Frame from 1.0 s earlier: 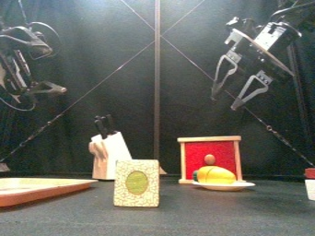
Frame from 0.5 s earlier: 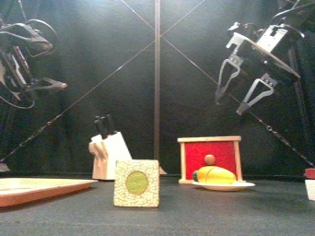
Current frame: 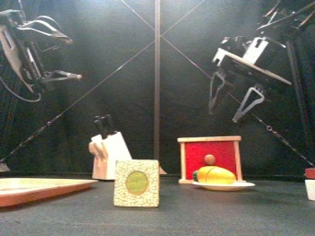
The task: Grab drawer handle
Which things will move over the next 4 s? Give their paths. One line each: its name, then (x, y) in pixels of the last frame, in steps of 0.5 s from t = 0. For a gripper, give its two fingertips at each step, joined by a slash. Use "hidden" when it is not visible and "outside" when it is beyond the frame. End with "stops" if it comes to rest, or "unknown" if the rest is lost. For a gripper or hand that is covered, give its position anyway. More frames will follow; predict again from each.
left gripper: (72, 41)/(81, 77) (110, 60)/(110, 73) (154, 95)/(151, 102) (178, 124)/(174, 130) (181, 128)/(177, 133) (183, 131)/(178, 134) (185, 135)/(180, 138) (186, 138)/(180, 141) (186, 138)/(180, 141)
right gripper: (211, 114)/(235, 122) (207, 134)/(235, 137) (204, 147)/(233, 151) (202, 154)/(230, 157) (200, 158)/(229, 161) (200, 158)/(228, 161) (200, 162)/(228, 164) (202, 164)/(224, 166) (205, 165)/(219, 165)

